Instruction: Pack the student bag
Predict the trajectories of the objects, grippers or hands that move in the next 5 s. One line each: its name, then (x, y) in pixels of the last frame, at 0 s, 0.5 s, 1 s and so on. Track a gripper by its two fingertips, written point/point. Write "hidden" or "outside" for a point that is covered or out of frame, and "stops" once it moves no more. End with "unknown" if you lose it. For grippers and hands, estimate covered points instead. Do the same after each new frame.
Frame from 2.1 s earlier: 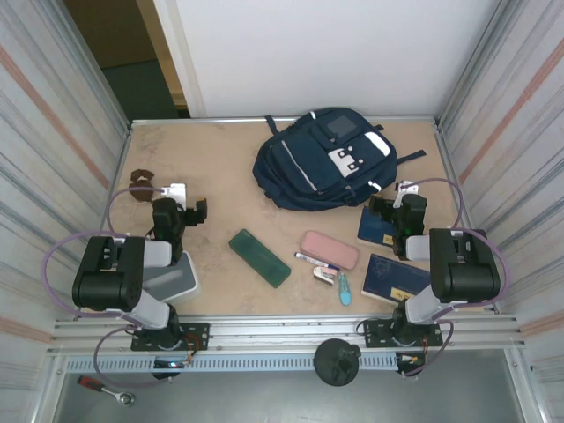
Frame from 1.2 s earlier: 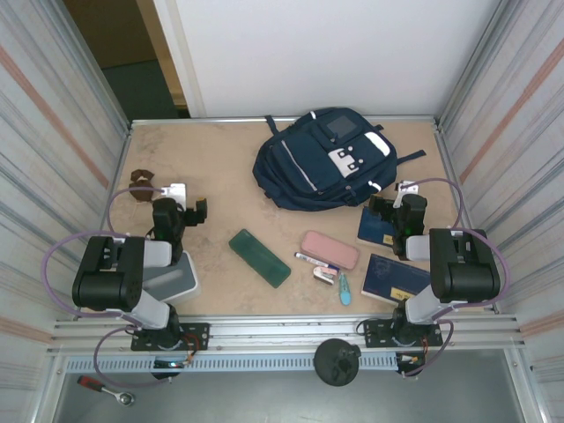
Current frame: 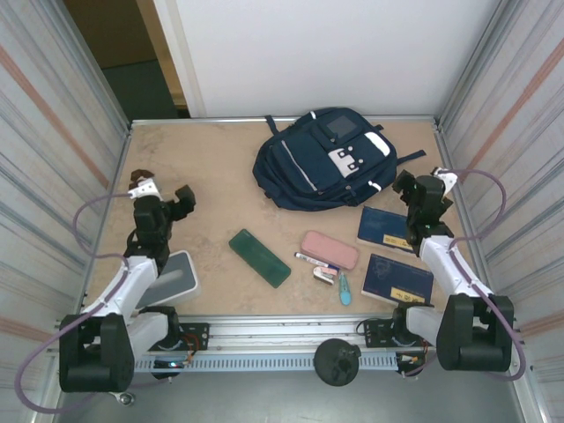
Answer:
navy backpack: (324, 160) (324, 160) (323, 159) (314, 157) (302, 154) (297, 154) (294, 156) (288, 157) (281, 155) (278, 154) (276, 154)
robot's left gripper: (158, 200)/(185, 189) (248, 204)/(275, 202) (284, 205)/(302, 201) (285, 196)/(290, 194) (270, 180)/(270, 180) (265, 181)/(265, 181) (259, 182)/(261, 181) (226, 190)/(240, 186) (258, 209)/(274, 217) (272, 202)/(286, 210) (273, 191)/(280, 194)
robot's right gripper: (409, 176)/(436, 194) (375, 177)/(393, 192) (373, 184)/(373, 184) (351, 184)/(352, 184) (330, 191)/(344, 204) (322, 181)/(334, 197) (330, 186)/(331, 188) (322, 187)/(322, 187) (311, 177)/(311, 177) (309, 173)/(309, 173) (309, 173)/(309, 174)

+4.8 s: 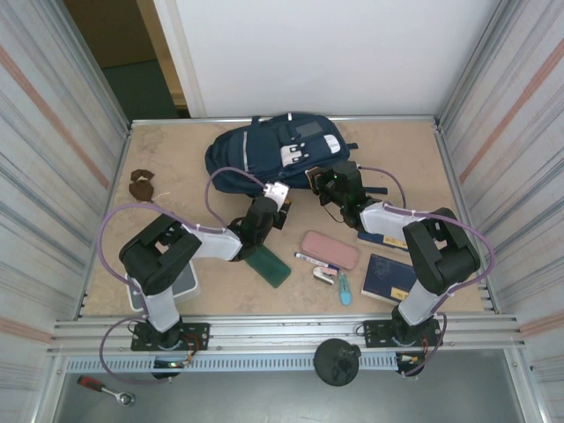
navy backpack: (276, 153) (277, 154) (284, 158) (290, 160) (293, 161) (297, 163) (301, 166) (304, 167) (305, 167) (312, 169) (313, 170)
robot's left gripper: (273, 194)/(284, 200) (275, 193)/(275, 194) (256, 200)/(256, 200) (263, 207)/(264, 207) (279, 208)/(280, 209) (282, 211)/(282, 211) (267, 212)/(267, 212) (266, 211)/(266, 211) (264, 210)/(264, 210) (257, 205)/(257, 205) (262, 208)/(262, 208)
robot's right gripper: (309, 173)/(309, 173) (311, 176)/(311, 176) (324, 182)/(324, 182) (334, 181)/(336, 184) (337, 180)/(348, 198) (308, 194)/(312, 201) (330, 195)/(336, 202) (297, 207)/(317, 197) (285, 205)/(289, 201) (308, 201)/(309, 201) (293, 205)/(307, 193)

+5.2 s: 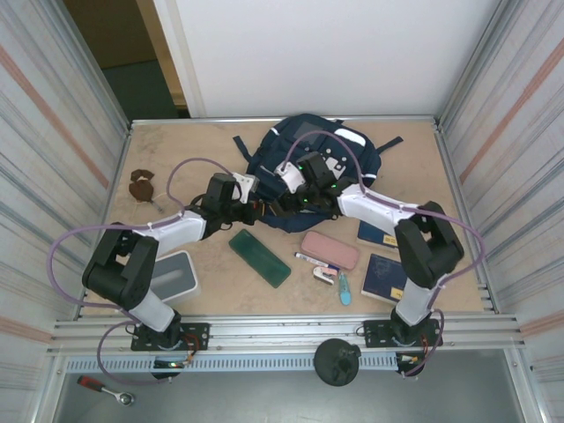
robot's left gripper: (263, 208)/(263, 208) (256, 206)/(256, 206) (256, 204)/(256, 204) (259, 201)/(259, 201) (284, 205)/(284, 205) (280, 205)/(280, 205) (259, 194)/(259, 194) (261, 196)/(269, 198) (275, 195)/(283, 199) (281, 195)/(283, 197) (271, 190)/(272, 191)
robot's right gripper: (275, 205)/(288, 192) (285, 206)/(286, 206) (294, 204)/(294, 203) (293, 196)/(294, 196) (305, 202)/(317, 190) (294, 204)/(295, 204) (309, 207)/(309, 207) (307, 200)/(308, 200) stops

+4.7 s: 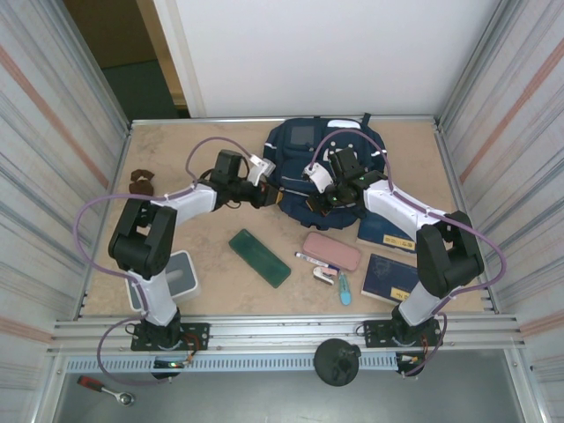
navy backpack: (323, 170) (324, 172) (324, 173) (325, 174) (321, 174) (318, 174) (317, 174) (316, 174) (311, 173) (307, 173) (306, 174)
robot's left gripper: (279, 195)/(281, 196) (265, 189)/(267, 190) (270, 195)/(272, 196) (280, 200)/(282, 201) (274, 196)/(276, 197) (251, 195)/(253, 195) (257, 191)/(257, 192) (253, 181)/(253, 181) (248, 177)/(248, 177) (241, 176)/(245, 176) (226, 189)/(241, 186)
robot's right gripper: (310, 201)/(310, 201) (309, 201)/(310, 200) (308, 201)/(318, 193) (288, 206)/(300, 195) (287, 206)/(288, 205) (266, 203)/(267, 203) (290, 204)/(291, 203) (294, 202)/(294, 201) (291, 202)/(292, 201) (280, 197)/(281, 197) (305, 189)/(321, 184)

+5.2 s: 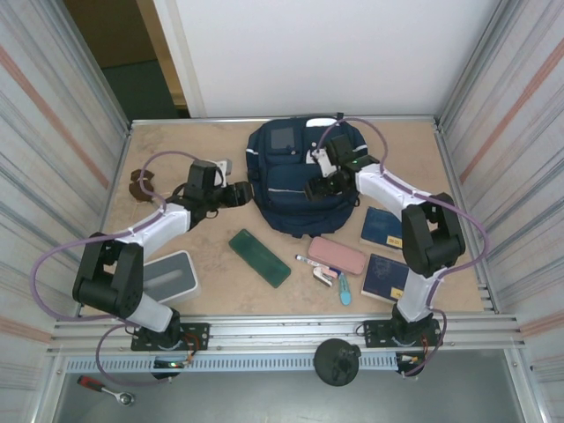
navy backpack: (306, 174) (306, 173) (308, 167) (308, 167) (308, 167) (308, 167) (308, 167) (308, 167) (307, 170) (292, 173) (285, 173)
robot's left gripper: (234, 192)/(250, 190) (233, 197)/(252, 196) (236, 199)/(254, 199) (242, 188)/(261, 188) (265, 179)/(281, 178) (268, 185)/(284, 184) (268, 186)/(288, 184) (272, 184)/(273, 184) (273, 172)/(273, 172) (256, 167)/(256, 167) (234, 166)/(242, 158)
robot's right gripper: (311, 193)/(333, 185) (292, 213)/(306, 197) (296, 196)/(296, 195) (305, 176)/(308, 174) (330, 179)/(344, 182) (328, 180)/(340, 184) (327, 180)/(339, 184) (327, 181)/(339, 184) (332, 175)/(346, 179) (335, 183)/(354, 189) (359, 198)/(379, 206)

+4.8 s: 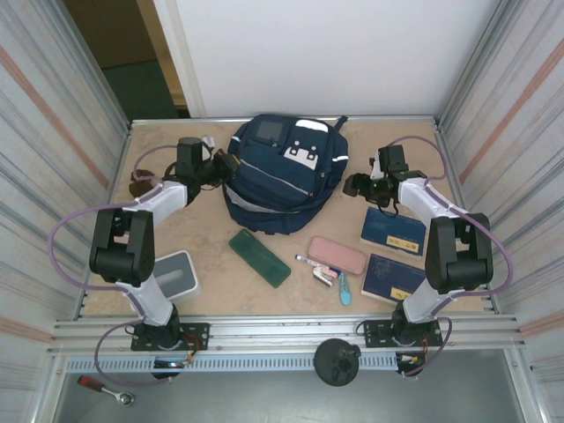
blue notebook with yellow label: (393, 232) (393, 232) (383, 223) (383, 223) (383, 222) (380, 216) (376, 214) (372, 214) (371, 212) (370, 210) (368, 208)
robot's left gripper: (239, 163)/(239, 163) (236, 170)/(255, 165) (256, 183)/(277, 184) (316, 192)/(334, 199) (344, 218)/(363, 225) (355, 225)/(367, 229) (356, 225)/(369, 234) (341, 193)/(357, 201) (345, 200)/(359, 208) (349, 212)/(360, 221) (350, 216)/(360, 225)
robot's right gripper: (348, 190)/(368, 196) (374, 209)/(396, 222) (341, 198)/(360, 203) (391, 204)/(413, 222) (396, 210)/(417, 230) (387, 185)/(405, 201) (375, 171)/(394, 186) (379, 214)/(397, 231) (377, 210)/(386, 221) (380, 210)/(388, 219) (383, 213)/(385, 216)

